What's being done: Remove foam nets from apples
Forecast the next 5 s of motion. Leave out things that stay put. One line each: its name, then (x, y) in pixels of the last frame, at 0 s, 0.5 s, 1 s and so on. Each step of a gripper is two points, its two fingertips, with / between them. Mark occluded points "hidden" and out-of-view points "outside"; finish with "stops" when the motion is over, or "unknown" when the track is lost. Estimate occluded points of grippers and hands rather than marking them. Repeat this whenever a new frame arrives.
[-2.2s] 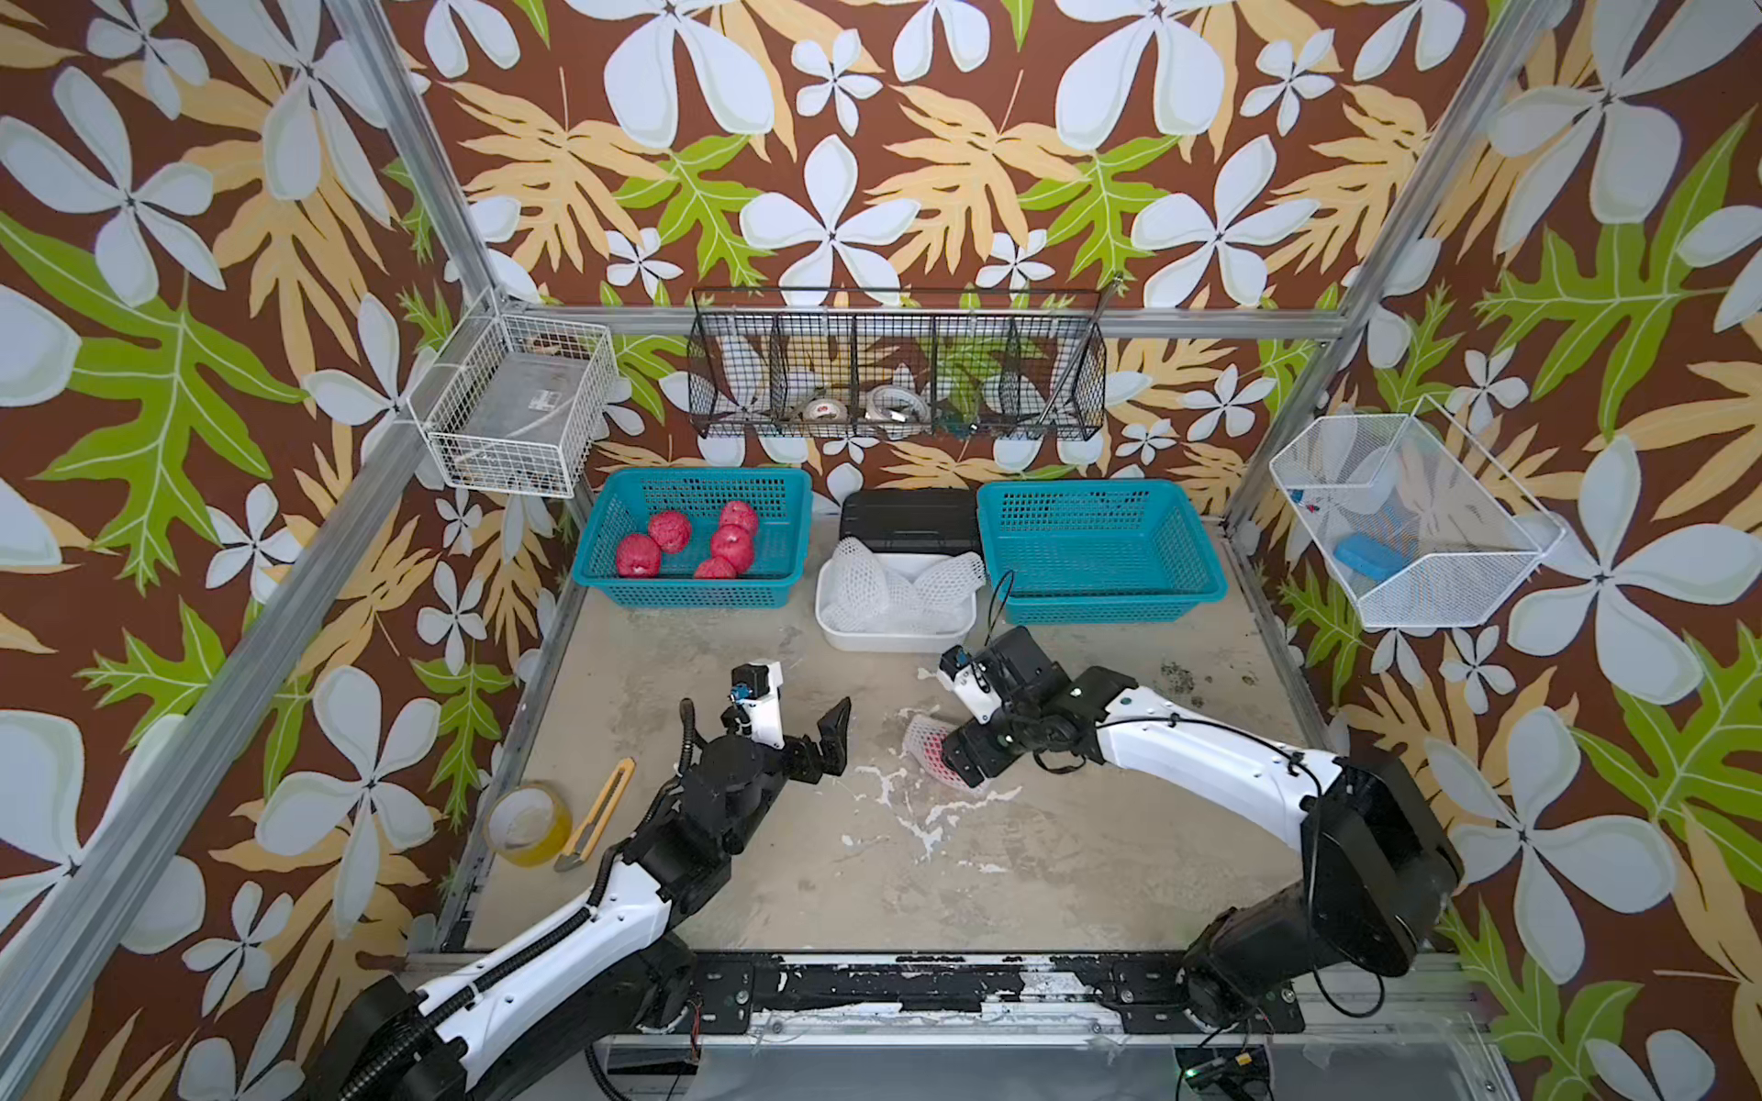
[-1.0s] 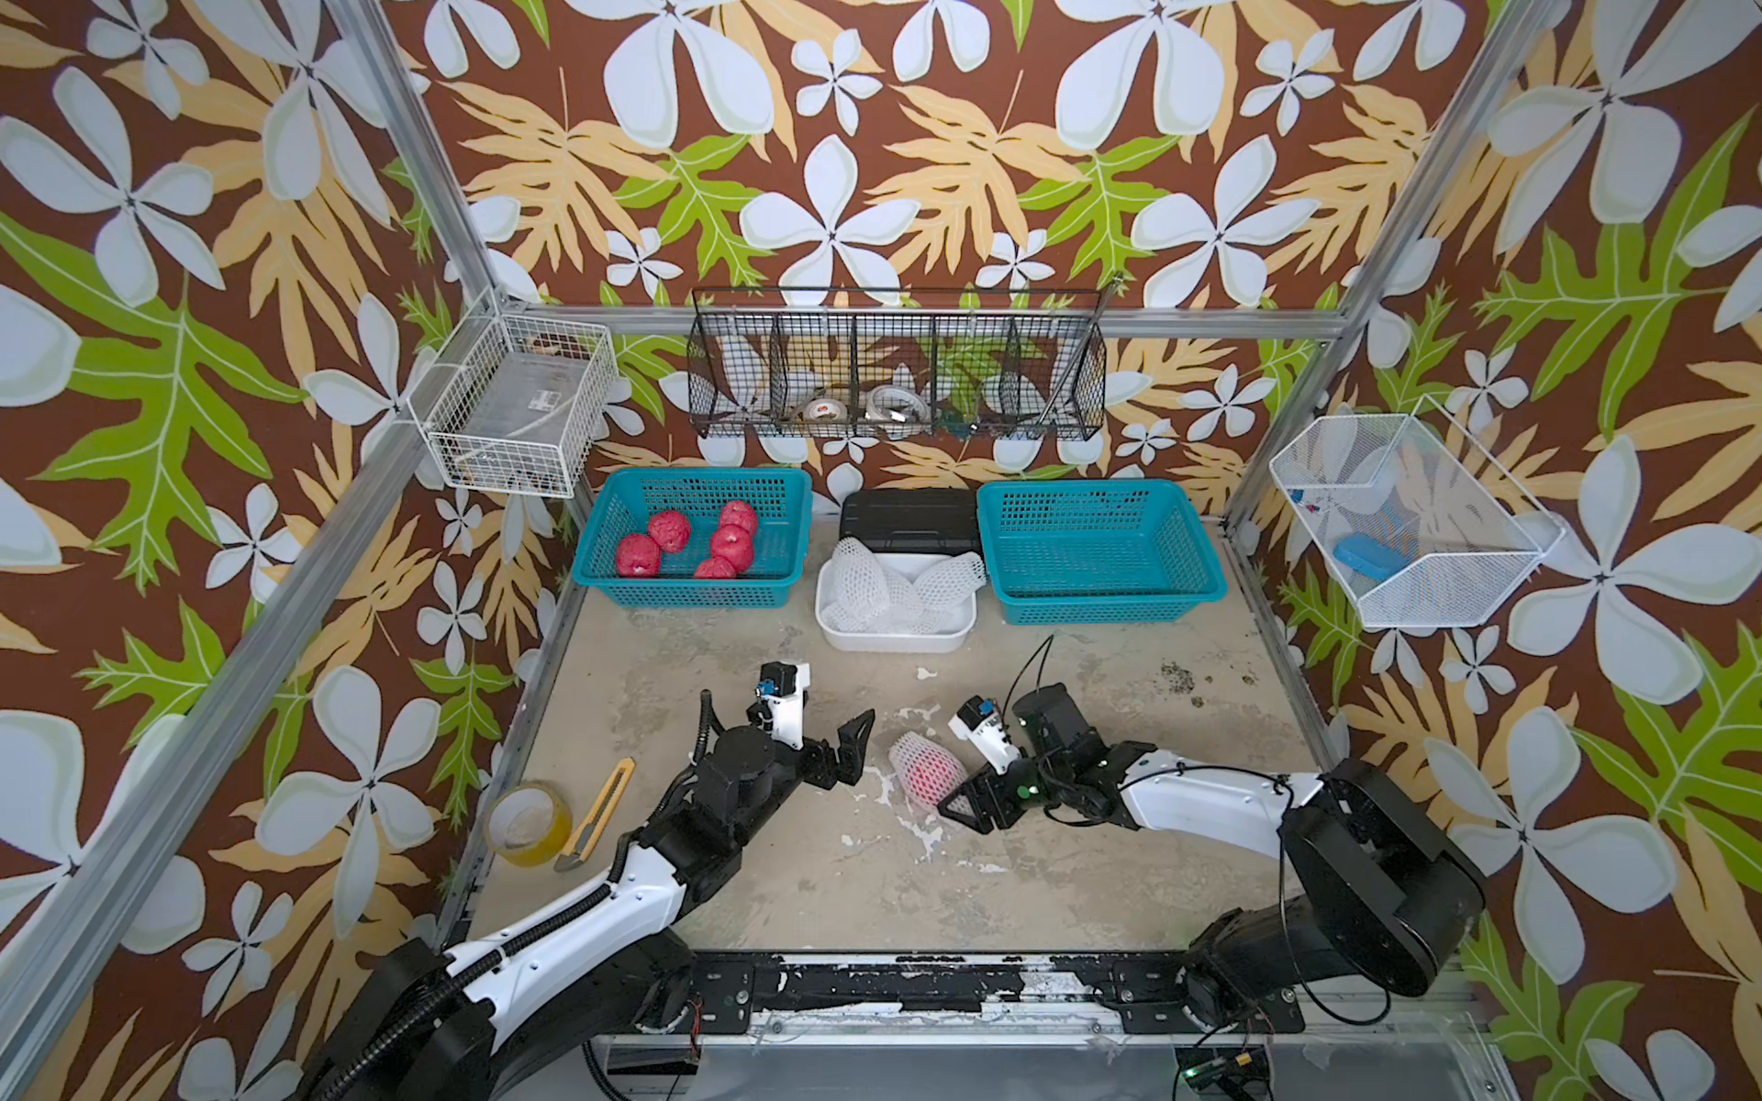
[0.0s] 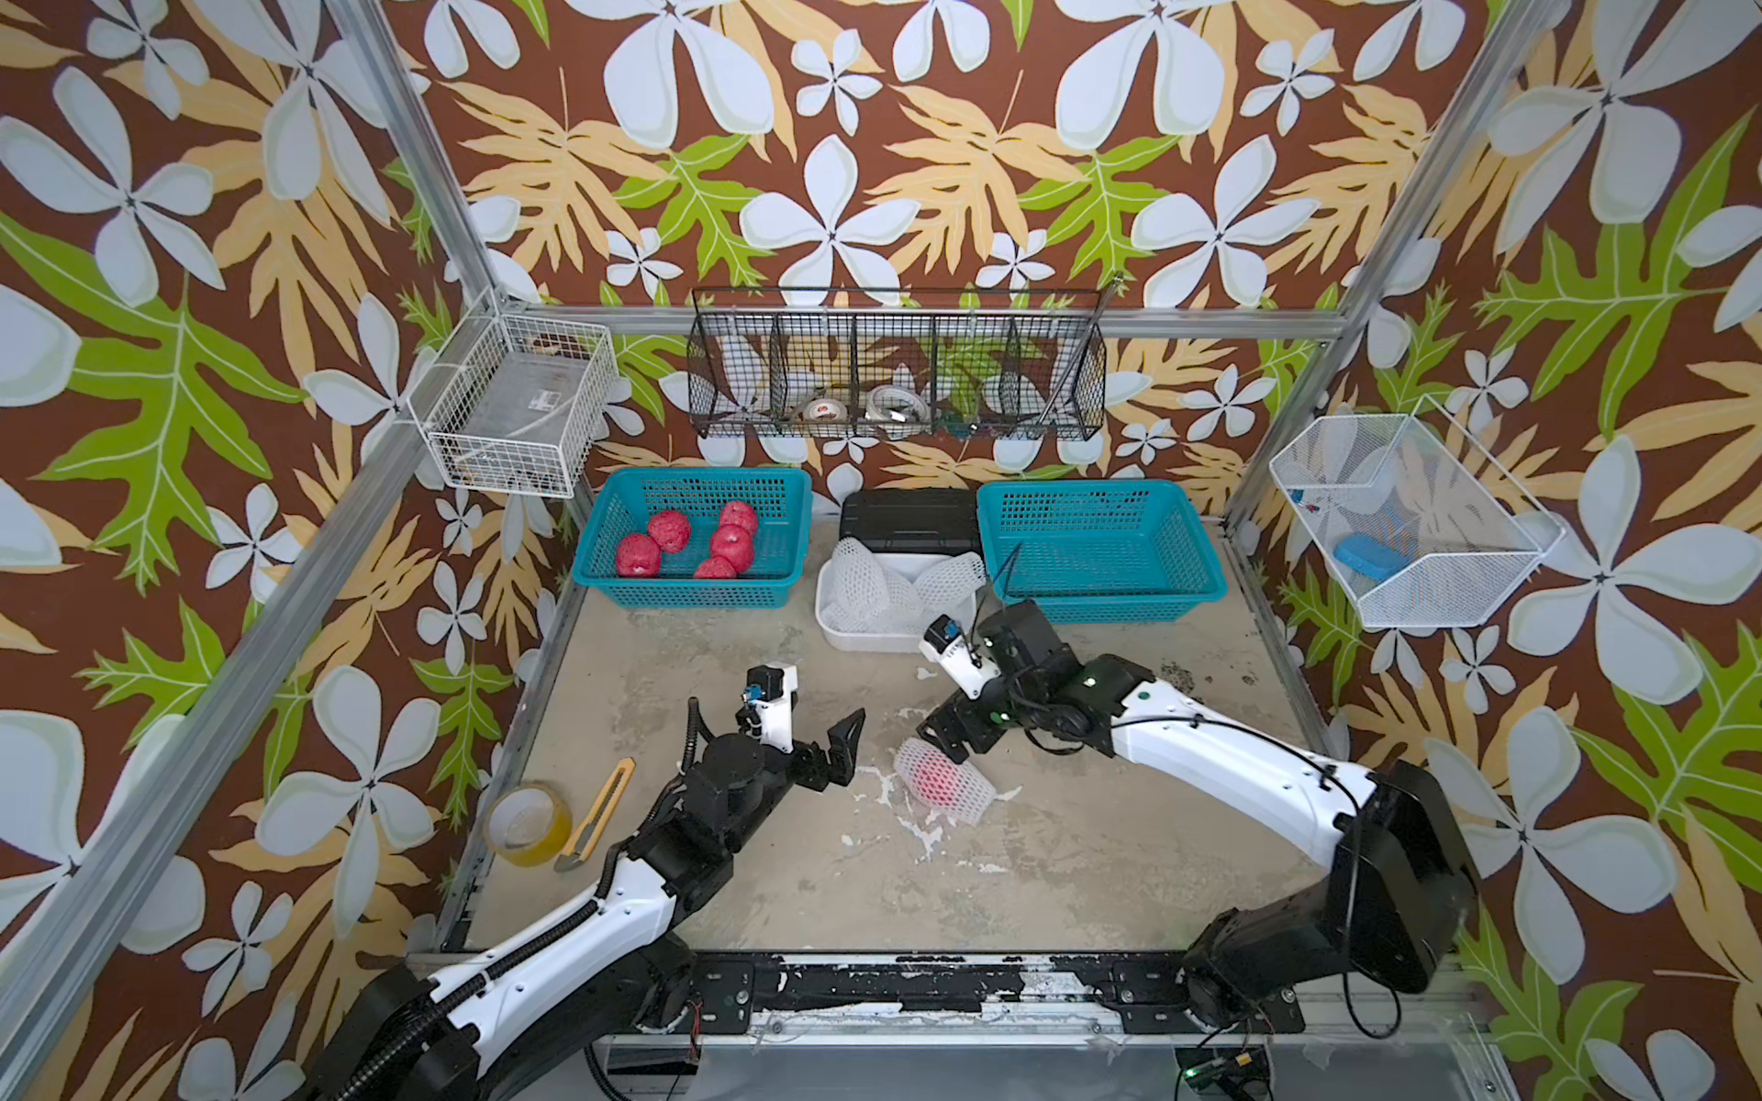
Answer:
red apple: (936, 782) (941, 786) (944, 787) (931, 783) (922, 756) (915, 725) (916, 716) (910, 771) (914, 773) (922, 758) (929, 745)
white foam net: (944, 782) (949, 786) (952, 787) (935, 781) (924, 751) (916, 717) (916, 708) (910, 765) (913, 765) (918, 747) (925, 729)
robot's left gripper: (796, 696)/(861, 712) (756, 709)/(818, 710) (763, 713)/(825, 715) (763, 711)/(826, 714) (766, 699)/(830, 702) (769, 692)/(833, 696) stops
robot's right gripper: (920, 733)/(963, 692) (892, 775)/(925, 722) (900, 788)/(922, 755) (890, 764)/(897, 754) (886, 712)/(888, 709) (901, 691)/(902, 689) (906, 676)/(907, 674) (876, 736)/(877, 735) (872, 762)/(873, 760) (903, 735)/(905, 733) (914, 697)/(915, 696)

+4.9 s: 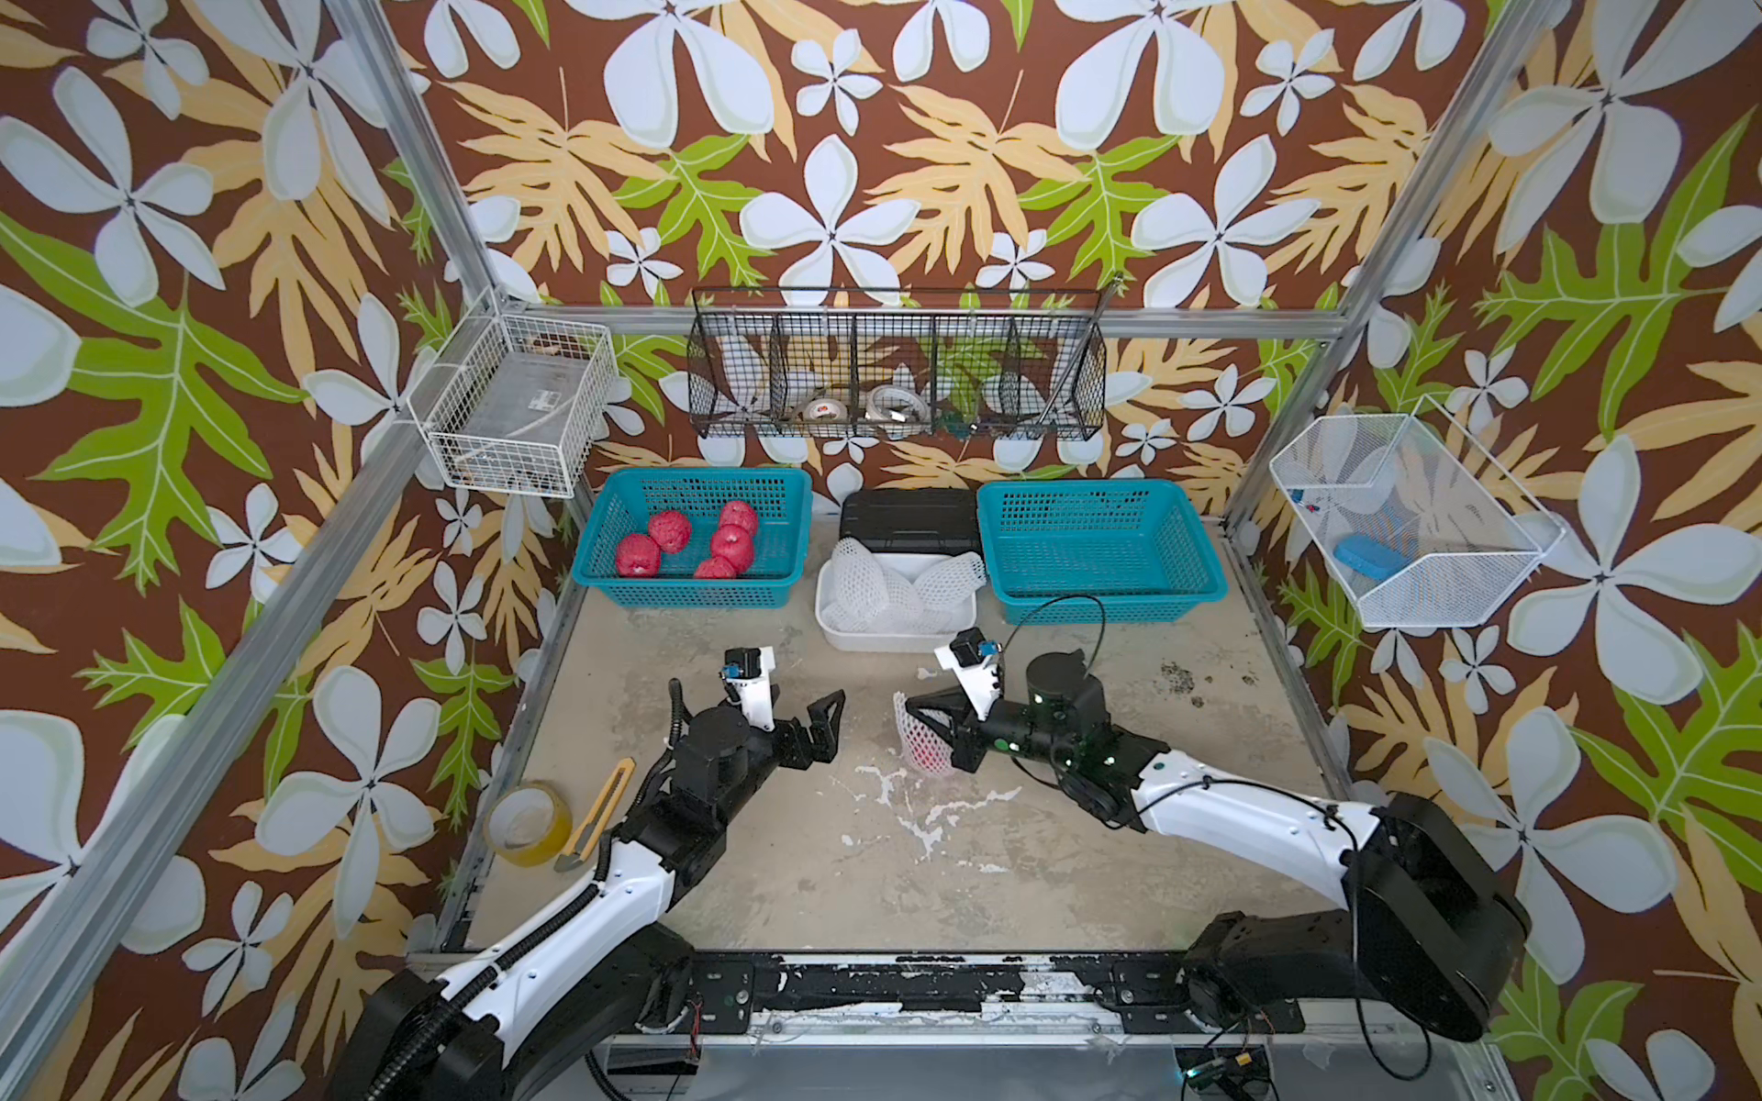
robot's right gripper: (908, 706)/(910, 704) (911, 707)/(912, 706) (900, 695)/(901, 694) (901, 712)/(902, 710) (898, 695)/(900, 693) (887, 710)/(909, 686) (899, 720)/(926, 685) (864, 668)/(891, 647) (879, 718)/(897, 702) (890, 702)/(892, 700) (893, 703)/(894, 701)

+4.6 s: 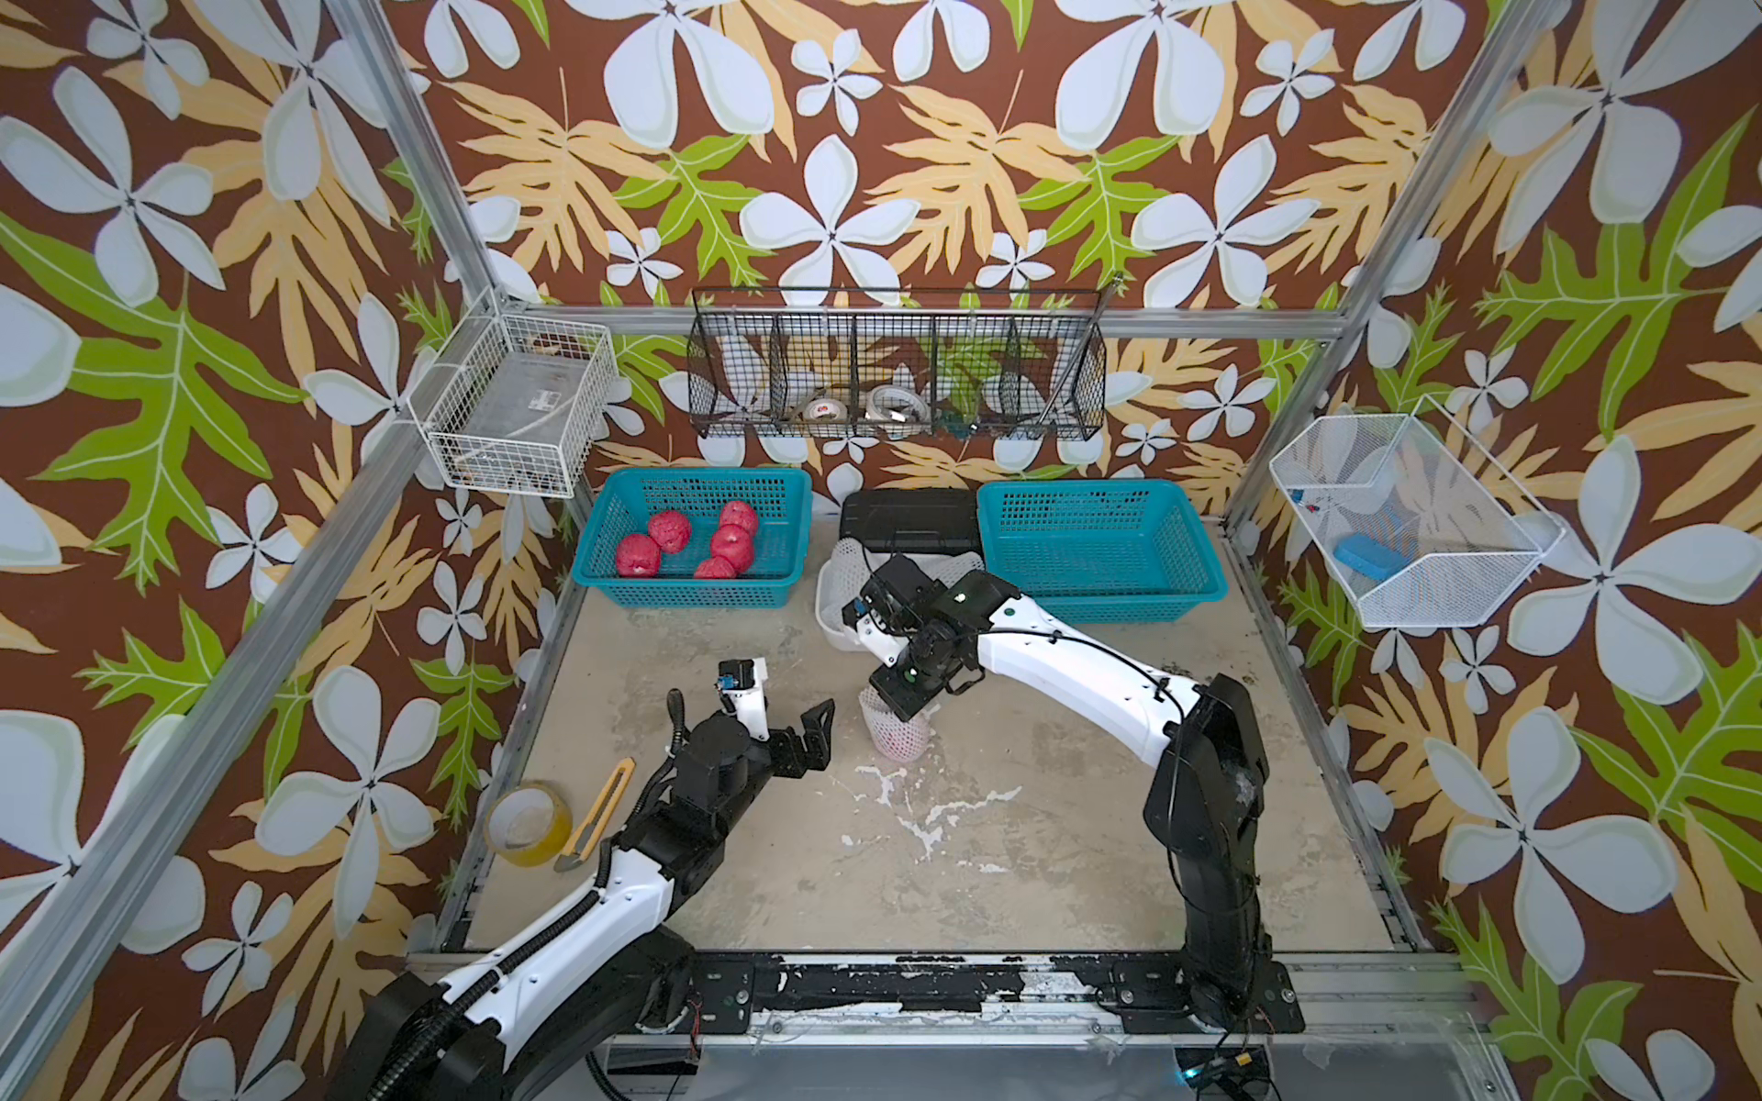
white foam net: (895, 724) (890, 724) (876, 724) (875, 645) (887, 570) (898, 560) (908, 564) (919, 568) (930, 572) (935, 578) (940, 584)
robot's left gripper: (767, 701)/(831, 704) (767, 700)/(831, 703) (767, 698)/(831, 701) (767, 675)/(832, 680) (779, 652)/(844, 662) (780, 661)/(844, 670) (782, 664)/(846, 673) (792, 672)/(855, 684) (803, 679)/(865, 693) (840, 707)/(900, 732) (878, 720)/(934, 752)
robot's right gripper: (893, 701)/(894, 700) (889, 696)/(890, 695) (883, 691)/(884, 690) (889, 624)/(891, 623) (908, 534)/(910, 534) (930, 528)/(931, 528) (943, 523)/(945, 523) (928, 556)/(933, 556) (944, 542)/(972, 541) (974, 578)/(1012, 573) (989, 614)/(1038, 604)

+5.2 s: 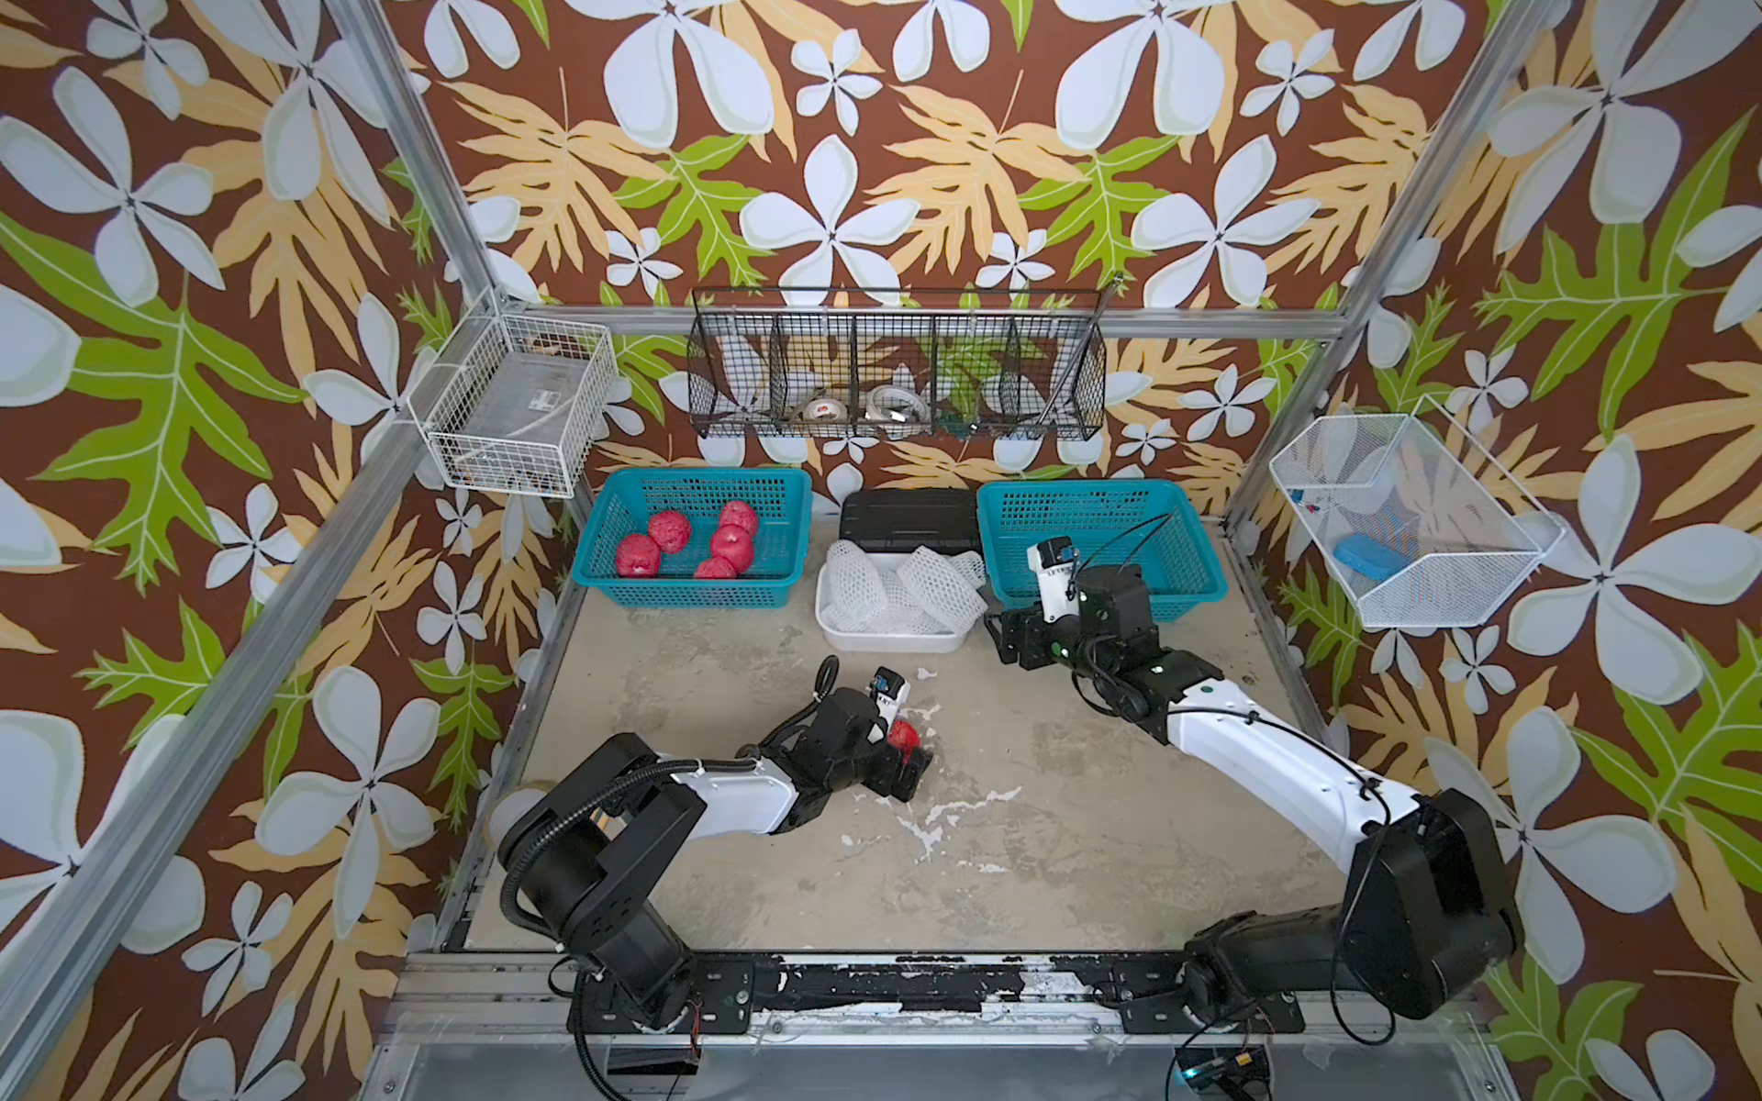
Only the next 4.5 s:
red apple: (895, 740) (863, 652) (831, 564) hidden hidden (757, 562) stops
robot's left gripper: (874, 728)/(930, 759) (889, 720)/(922, 737) (817, 562)/(855, 572) (719, 527)/(756, 533) (738, 539)/(775, 550) (708, 522)/(771, 532) (657, 676)/(729, 658) (622, 697)/(693, 673) (644, 685)/(714, 670) (648, 678)/(719, 665)
robot's right gripper: (986, 618)/(1034, 607) (997, 611)/(1045, 602) (1002, 599)/(1050, 596) (1013, 596)/(1062, 595) (1032, 591)/(1084, 593) (1058, 581)/(1118, 583) (1128, 645)/(1193, 659) (1130, 676)/(1199, 685) (1124, 677)/(1189, 680) (1120, 666)/(1190, 668)

